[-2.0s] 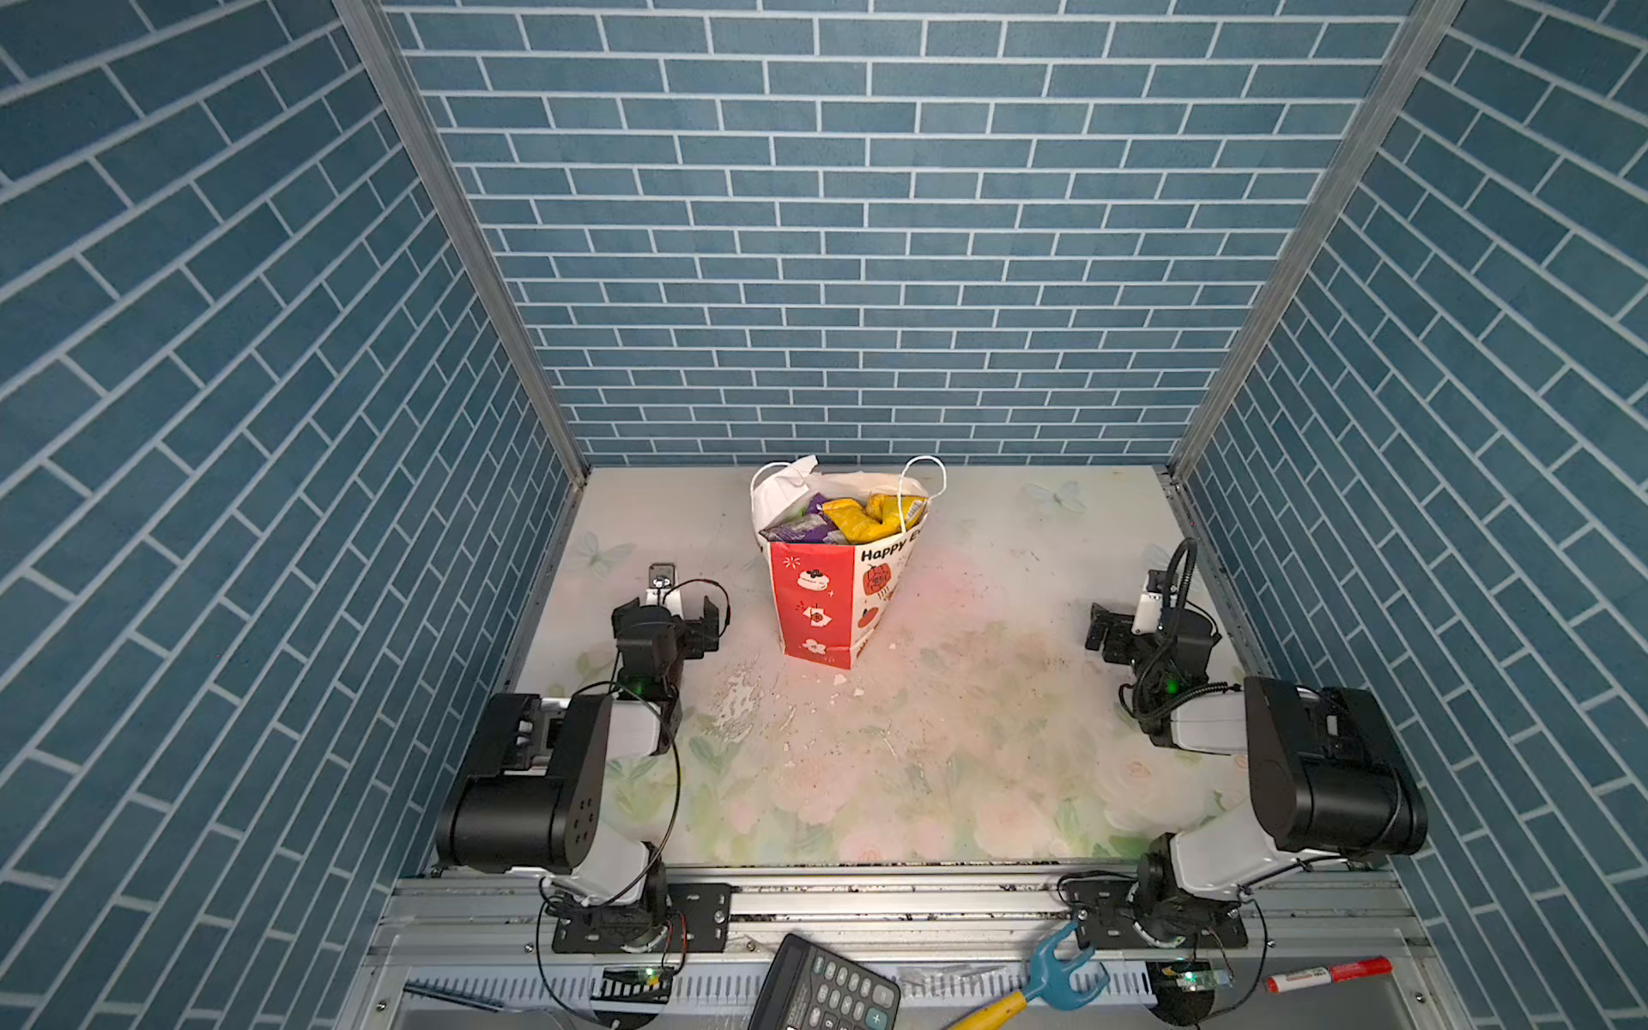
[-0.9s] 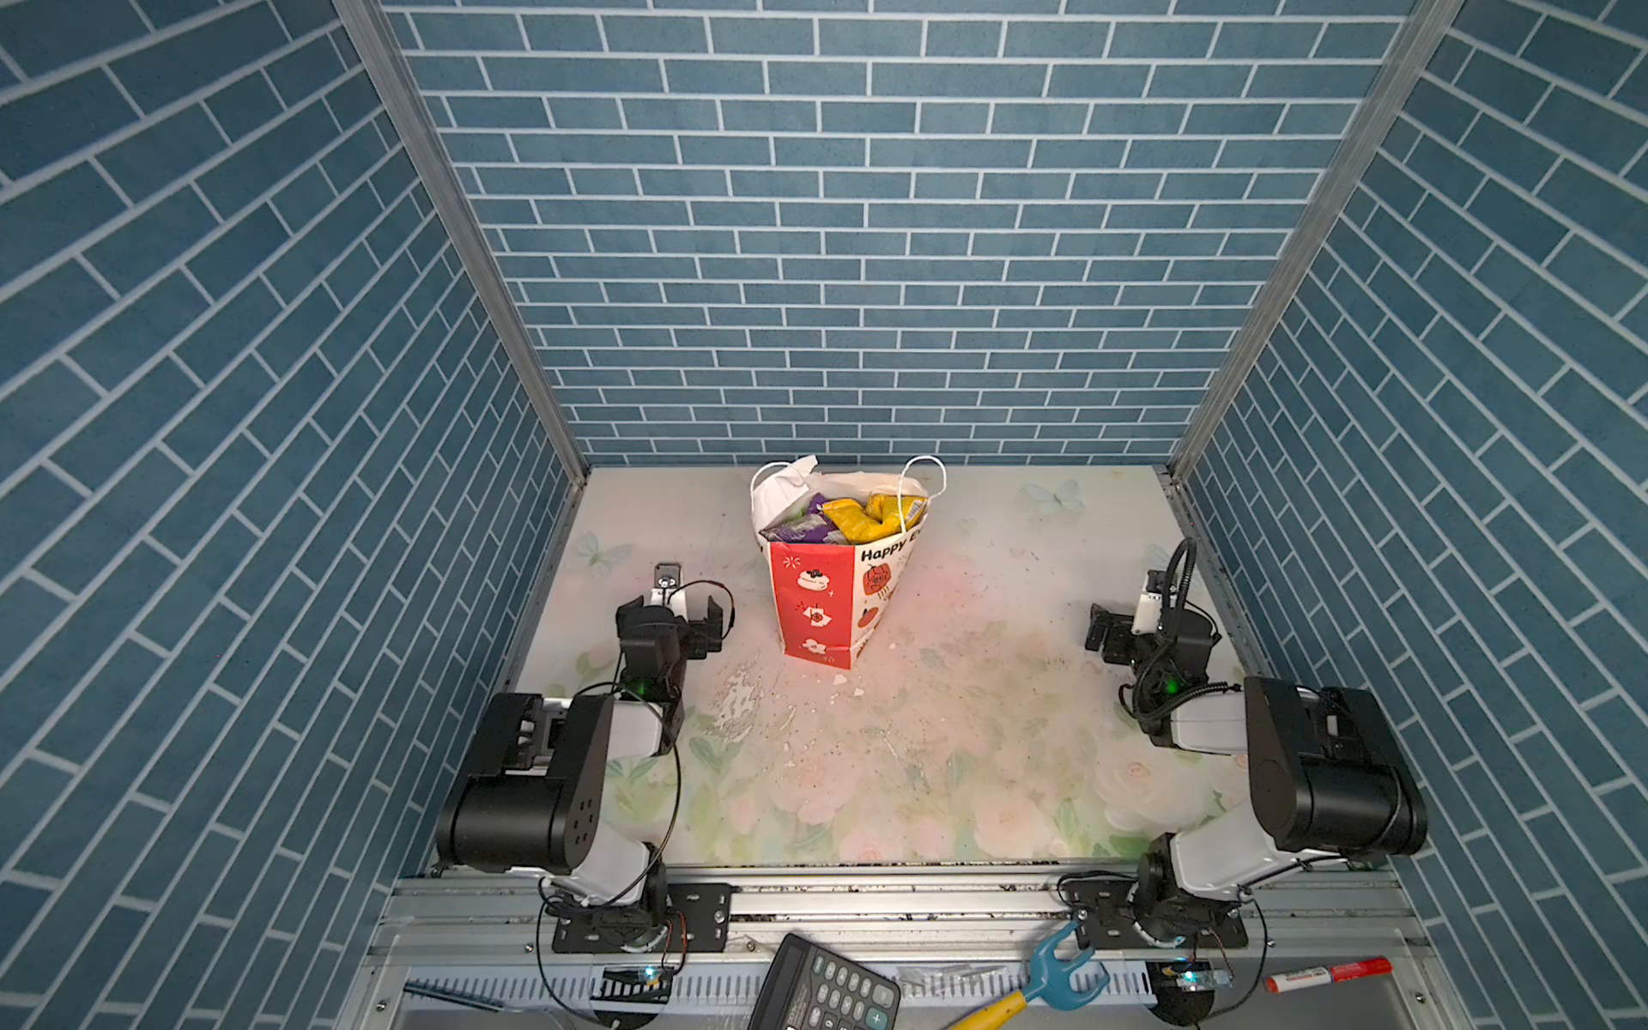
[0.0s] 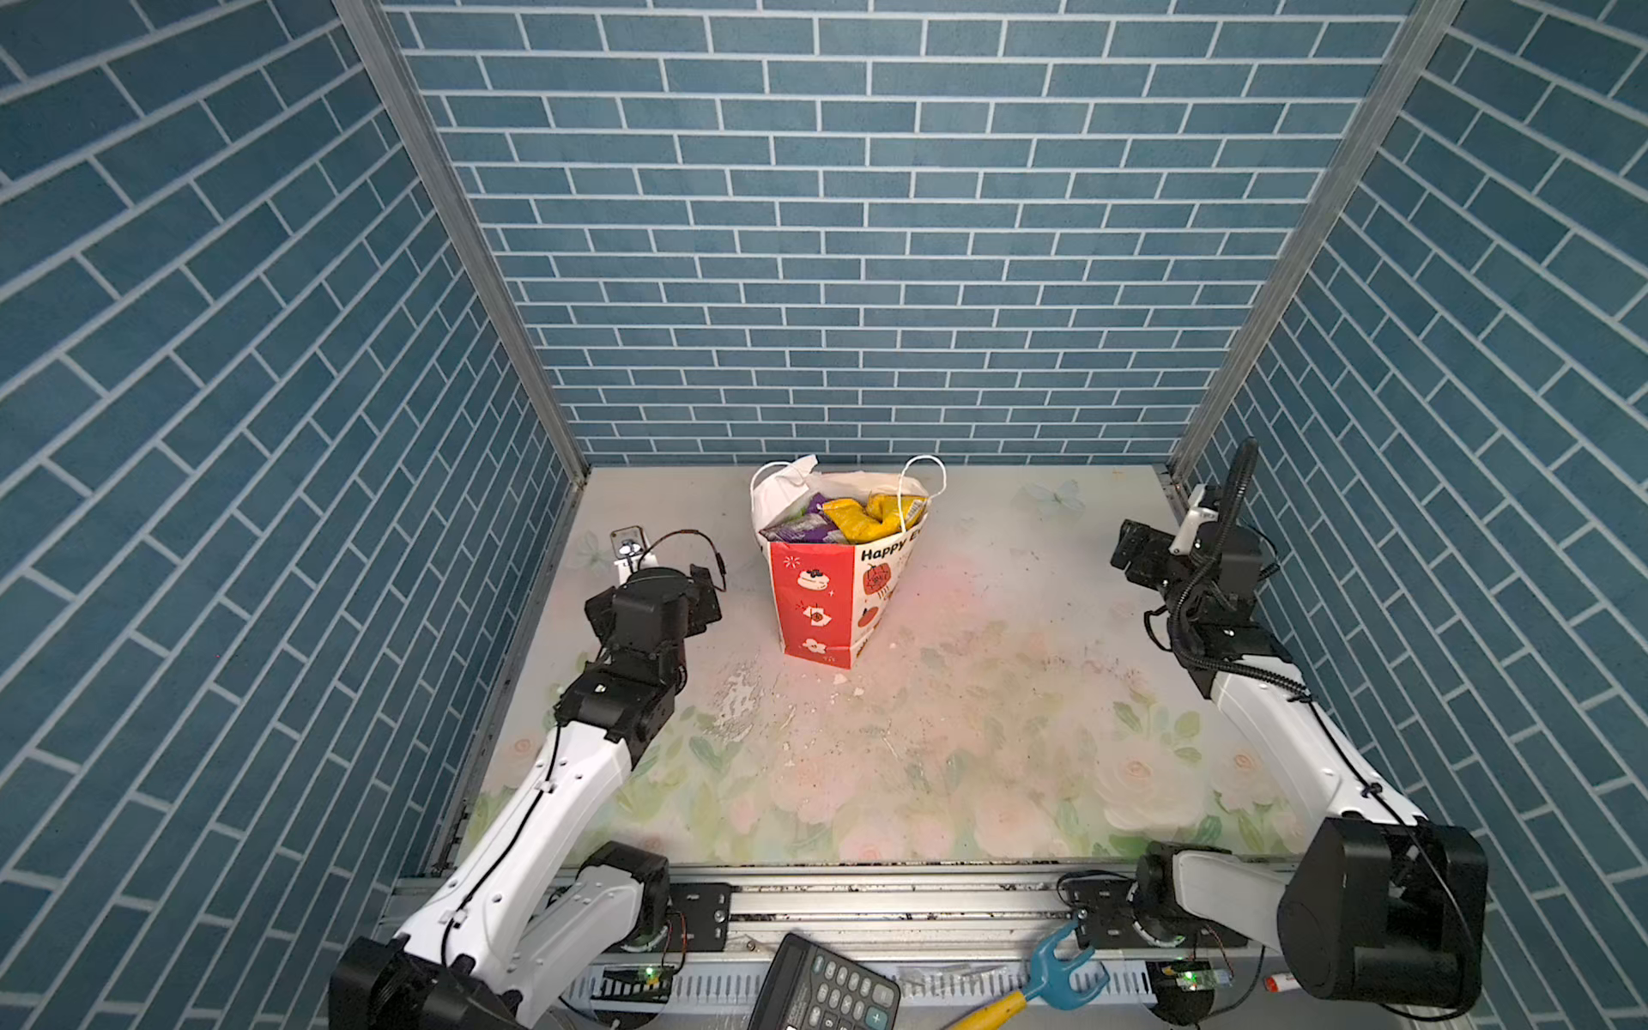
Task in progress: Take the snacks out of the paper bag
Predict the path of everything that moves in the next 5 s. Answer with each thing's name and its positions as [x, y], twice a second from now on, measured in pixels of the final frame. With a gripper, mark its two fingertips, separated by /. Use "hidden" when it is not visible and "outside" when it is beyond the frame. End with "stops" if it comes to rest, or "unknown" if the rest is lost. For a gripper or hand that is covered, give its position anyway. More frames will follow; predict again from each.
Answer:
red and white paper bag: [837, 566] [837, 566] [837, 566] [837, 566] [837, 564] [859, 559] [897, 553] [889, 561] [891, 571] [891, 580] [890, 585]
yellow snack packet: [870, 520] [870, 520] [870, 520] [867, 517] [865, 512] [880, 507] [902, 499] [881, 508] [873, 522] stops
purple snack packet: [811, 528] [811, 528] [811, 528] [811, 528] [811, 525] [830, 525] [862, 529] [847, 547] [845, 566] [845, 578] [845, 587]
robot's left gripper: [621, 590]/[694, 571] [665, 588]/[736, 575] [674, 599]/[743, 588] [680, 599]/[748, 588] [681, 599]/[748, 588] [682, 599]/[750, 588] [698, 599]/[765, 590] [741, 563]/[809, 563] [781, 559]/[843, 558] [805, 555]/[862, 554] [822, 548]/[876, 549]
robot's right gripper: [1122, 525]/[1178, 545] [994, 538]/[1040, 548] [927, 521]/[957, 529] [911, 516]/[925, 520] [912, 511]/[913, 511] [942, 493]/[943, 493] [955, 469]/[957, 468] [920, 470]/[921, 469] [914, 483]/[915, 482] stops

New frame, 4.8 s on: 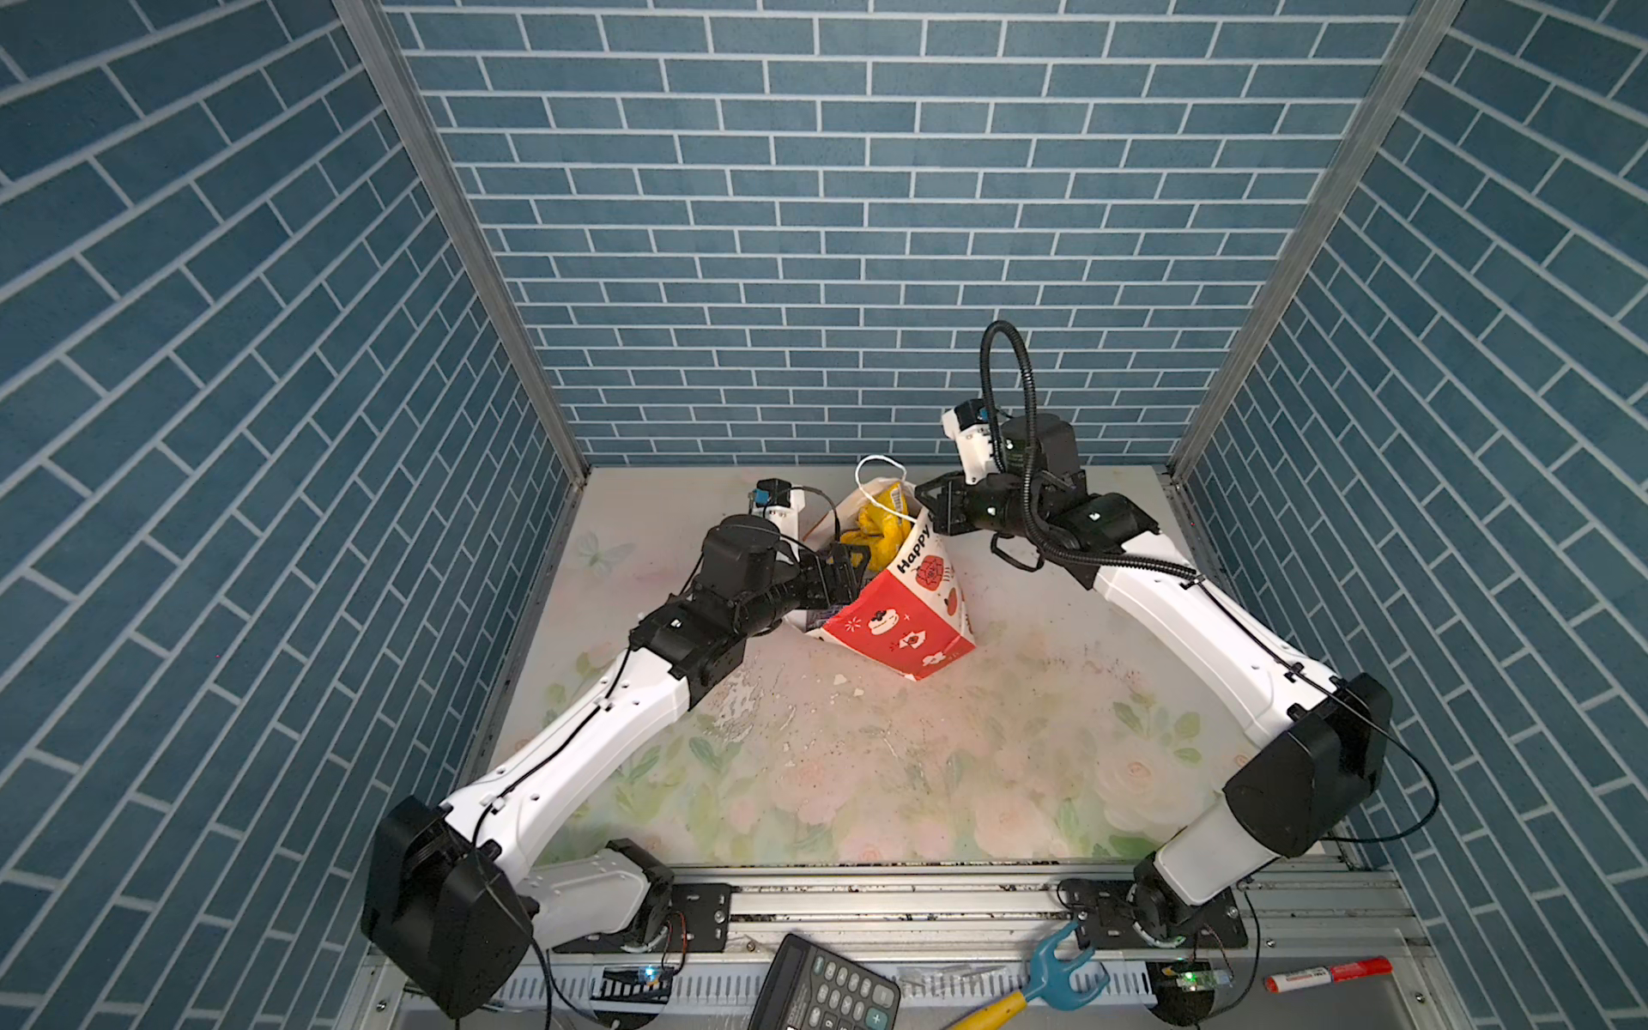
purple snack packet: [845, 585] [845, 590] [845, 592] [846, 594] [848, 595] [849, 595] [850, 595] [854, 593] [858, 592] [866, 591] [880, 588]
robot's left gripper: [815, 555]/[870, 553] [817, 535]/[874, 542] [841, 541]/[886, 548] [842, 551]/[885, 554] [858, 543]/[895, 544] [863, 534]/[894, 534] [890, 528]/[893, 528] [872, 520]/[873, 520] [869, 517]/[870, 517] [883, 533]/[884, 533] [896, 529]/[897, 529]
robot's right gripper: [913, 493]/[915, 493] [914, 495]/[915, 495] [914, 495]/[915, 495] [917, 498]/[918, 498] [918, 500]/[919, 500] [918, 500]/[919, 500] [918, 500]/[919, 500] [927, 502]/[928, 502] [940, 503]/[941, 503] [954, 509]/[955, 509] [965, 516]/[966, 516]

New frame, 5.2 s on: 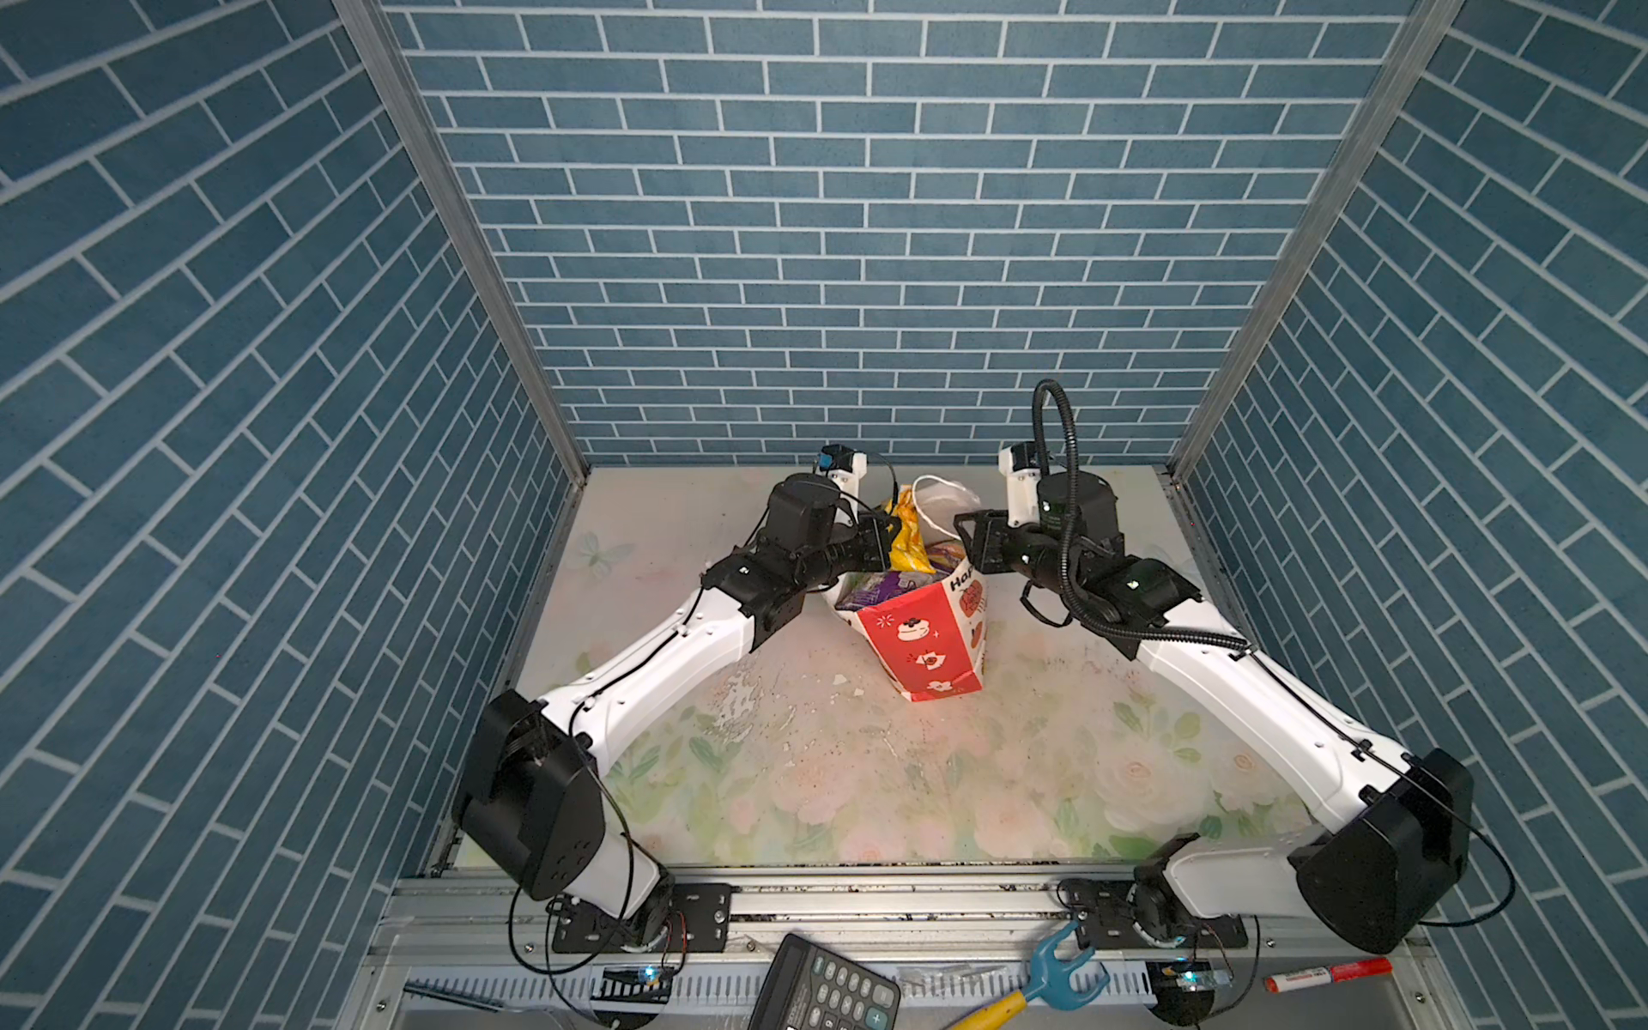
yellow snack packet: [906, 533] [907, 521] [914, 466] [912, 433] [845, 397] [729, 484] [721, 551] stops
purple snack packet: [886, 587] [900, 582] [930, 564] stops
robot's left gripper: [899, 524]/[900, 523] [897, 517]/[898, 517] [908, 456]/[909, 456] [908, 422]/[909, 422] [839, 381]/[840, 380] [724, 469]/[725, 468] [716, 529]/[716, 528] [687, 531]/[726, 502] [684, 537]/[741, 518] [675, 559]/[736, 545] [701, 575]/[758, 565]
robot's right gripper: [953, 521]/[980, 520] [949, 528]/[998, 524] [962, 558]/[1012, 550] [969, 561]/[1019, 550] [972, 564]/[1022, 548] [967, 568]/[1015, 550] [956, 570]/[1002, 550] [955, 569]/[1001, 551] [977, 564]/[1027, 552] [997, 552]/[1048, 544] [971, 520]/[1003, 515]

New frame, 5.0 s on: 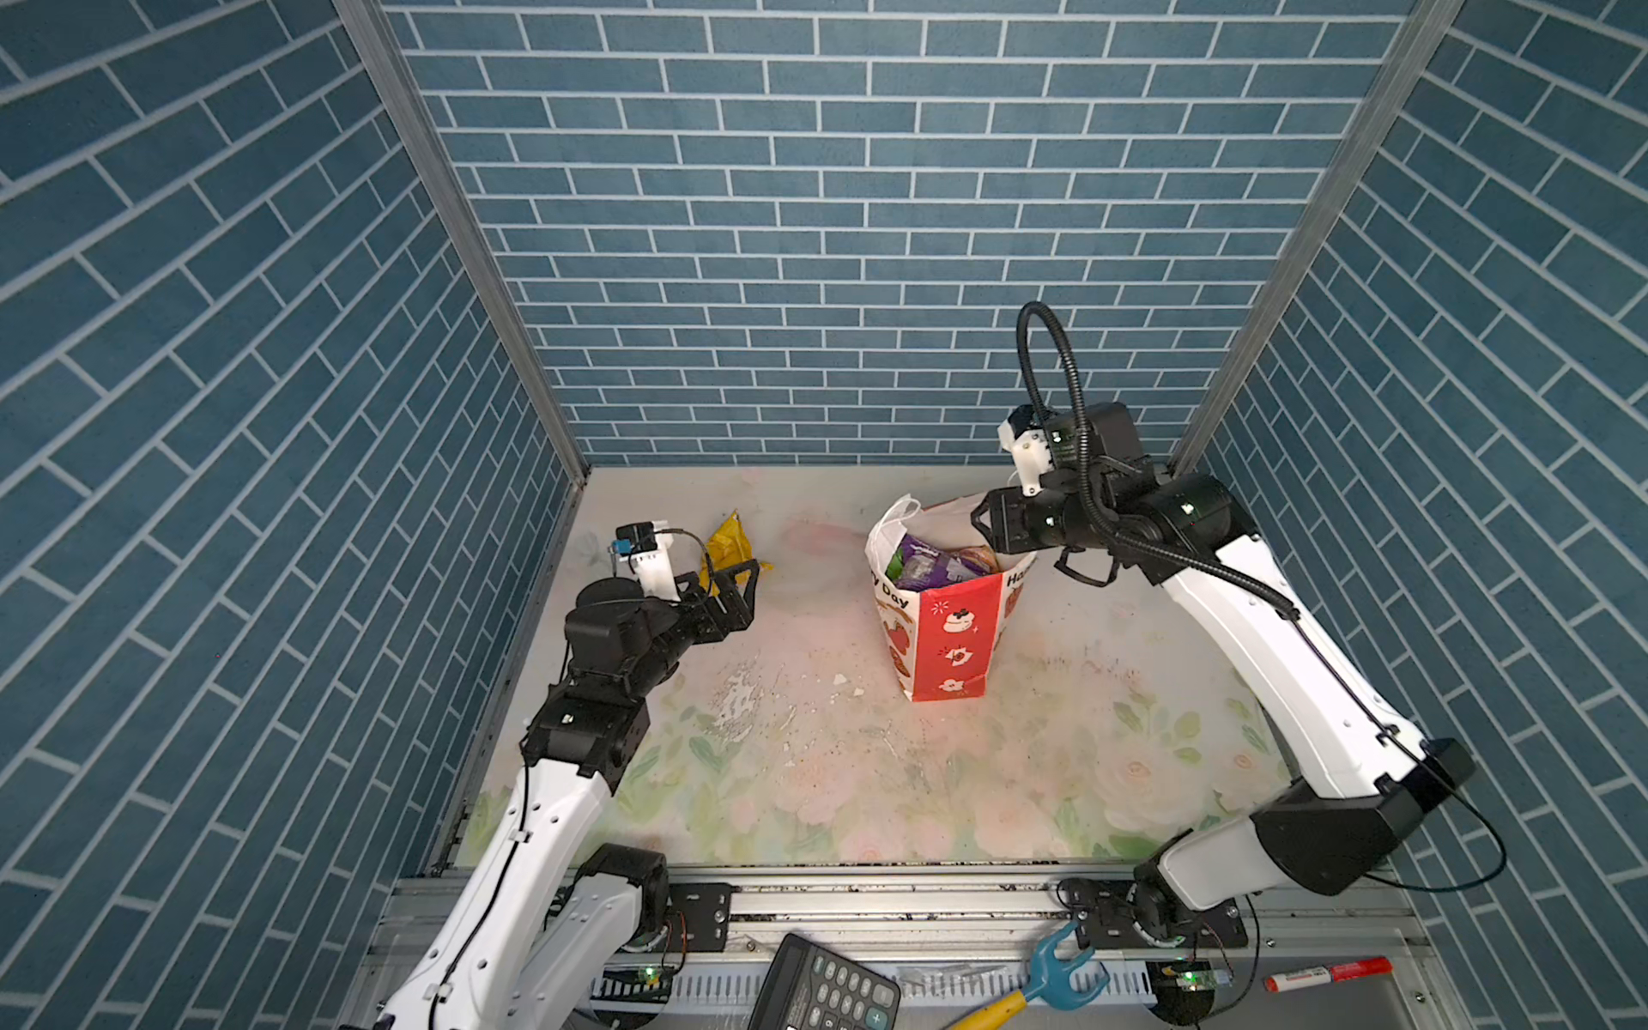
robot's right gripper: [971, 520]/[1003, 515] [935, 551]/[967, 545] [928, 572]/[955, 566] [941, 562]/[942, 562] [947, 527]/[948, 527] [922, 573]/[963, 563] [935, 580]/[938, 579] [943, 558]/[944, 558] [943, 533]/[944, 533] [949, 526]/[950, 526] [958, 513]/[960, 513]

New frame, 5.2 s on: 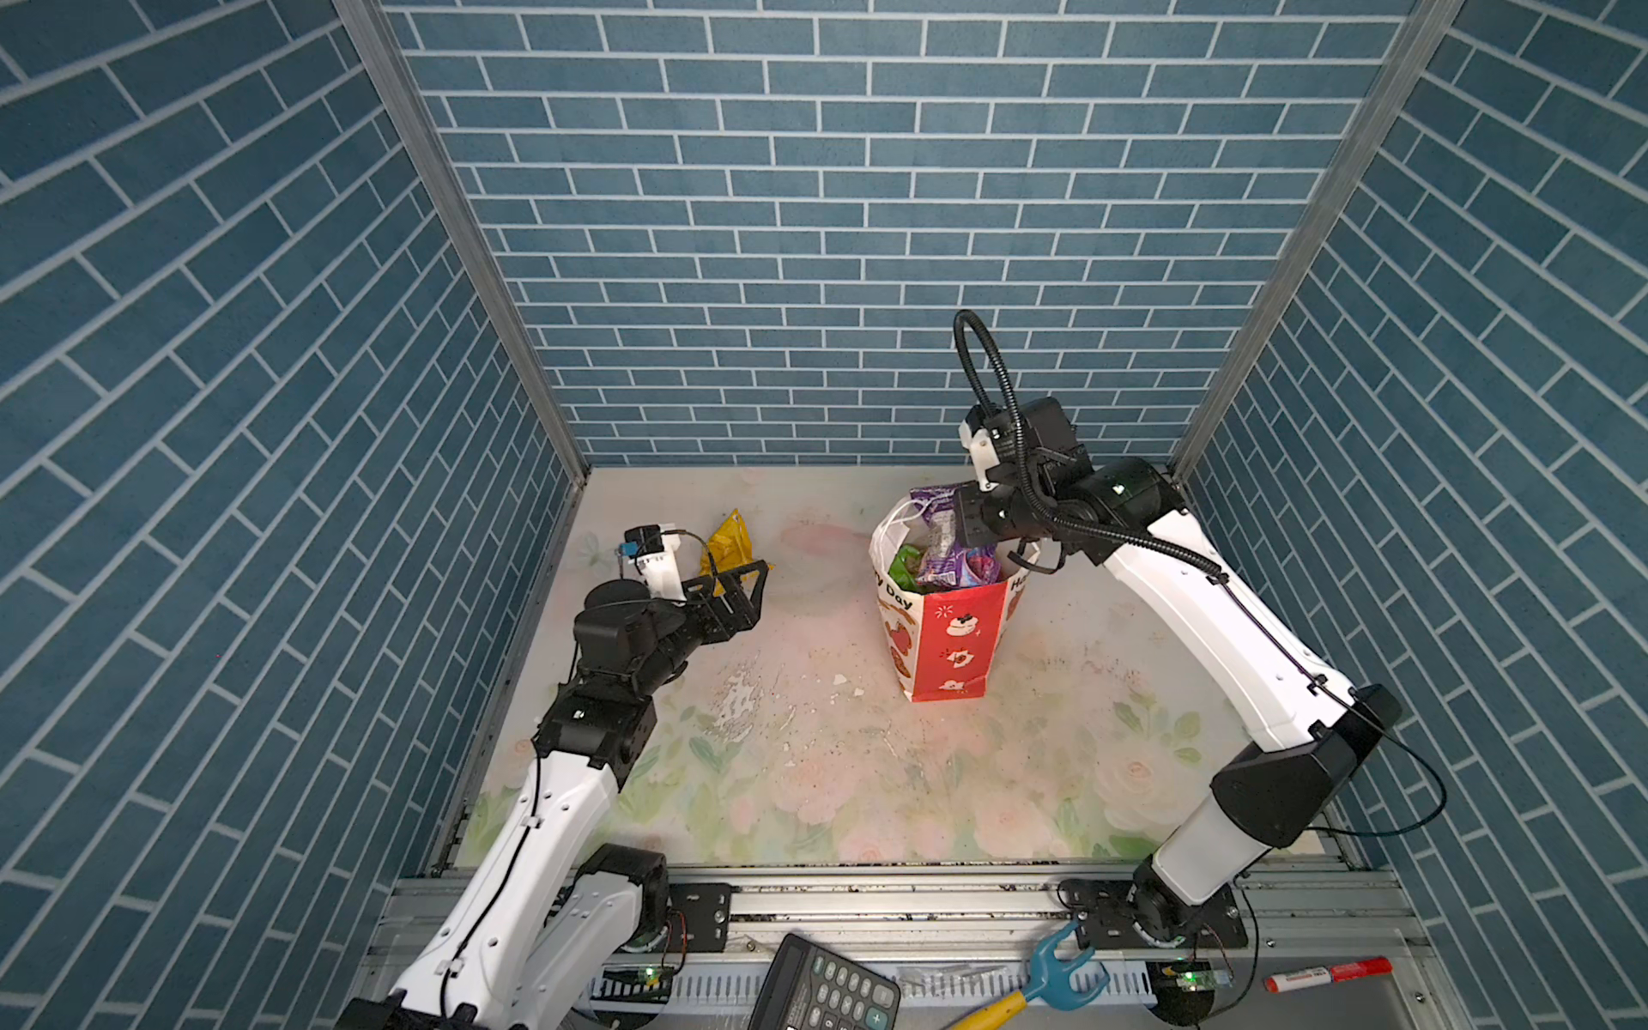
purple snack packet: [950, 538] [954, 530] [964, 514] [977, 505] [988, 499] [1003, 501] [1025, 512] [1065, 520] [1112, 530] [1143, 573] [1150, 593]
robot's left gripper: [716, 578]/[766, 567] [717, 579]/[767, 567] [719, 579]/[768, 567] [719, 579]/[768, 567] [719, 581]/[768, 567] [726, 590]/[773, 574] [734, 586]/[783, 570] [746, 575]/[797, 558] [762, 562]/[815, 547] [766, 552]/[821, 539] [761, 538]/[821, 532]
robot's right gripper: [960, 512]/[961, 512] [961, 501]/[963, 501] [970, 484]/[972, 484] [985, 475]/[986, 475] [995, 471]/[997, 471] [1012, 475]/[1014, 474] [1037, 485]/[1039, 485] [1072, 494]/[1074, 494] [1131, 506]/[1132, 506] [1161, 545]/[1163, 545] [1184, 582]/[1185, 582]

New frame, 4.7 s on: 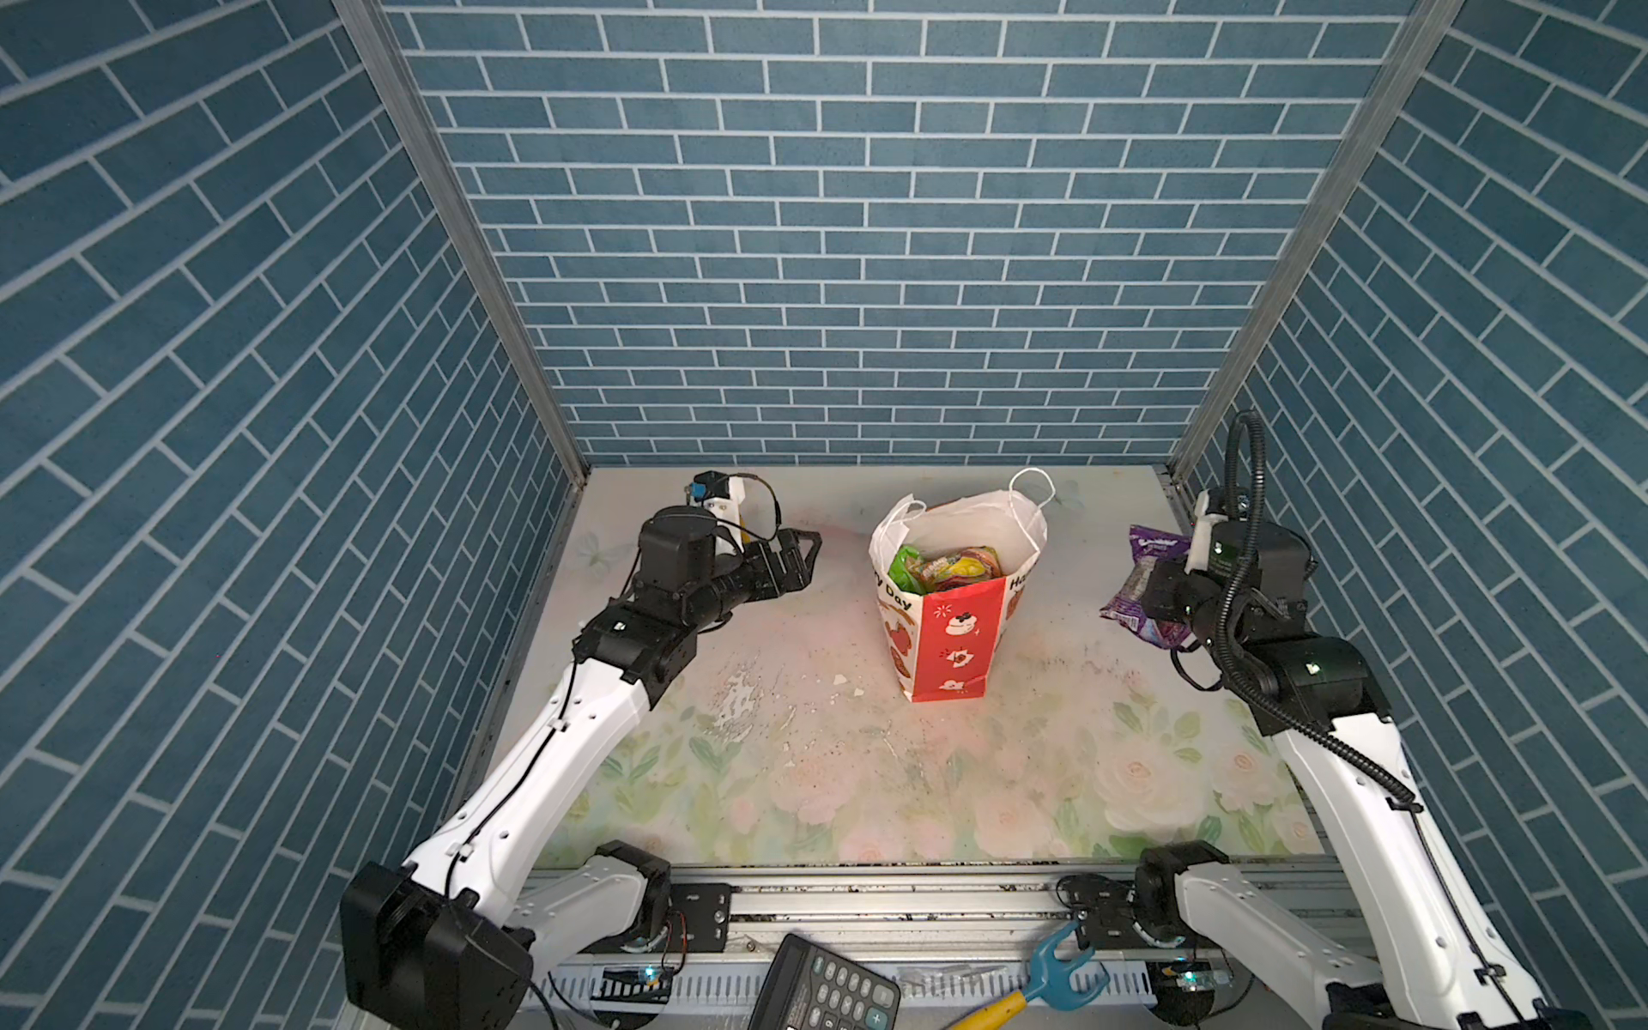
red and white paper bag: [950, 590] [950, 590] [950, 590] [950, 590] [950, 590] [950, 590] [950, 590] [950, 590] [953, 590] [960, 585] [964, 552]
robot's left gripper: [764, 551]/[820, 540] [760, 545]/[821, 544] [764, 559]/[824, 563] [750, 553]/[810, 556] [735, 548]/[797, 550] [721, 551]/[785, 552] [710, 551]/[777, 554] [707, 549]/[771, 549] stops
robot's right gripper: [1172, 562]/[1173, 563] [1188, 580]/[1189, 581] [1162, 585]/[1164, 585] [1128, 582]/[1129, 583] [1103, 538]/[1127, 551] [1091, 523]/[1124, 544] [1037, 517]/[1064, 535] [1007, 532]/[1035, 549] [1025, 529]/[1026, 530] [1030, 517]/[1031, 517] [1034, 453]/[1036, 453]

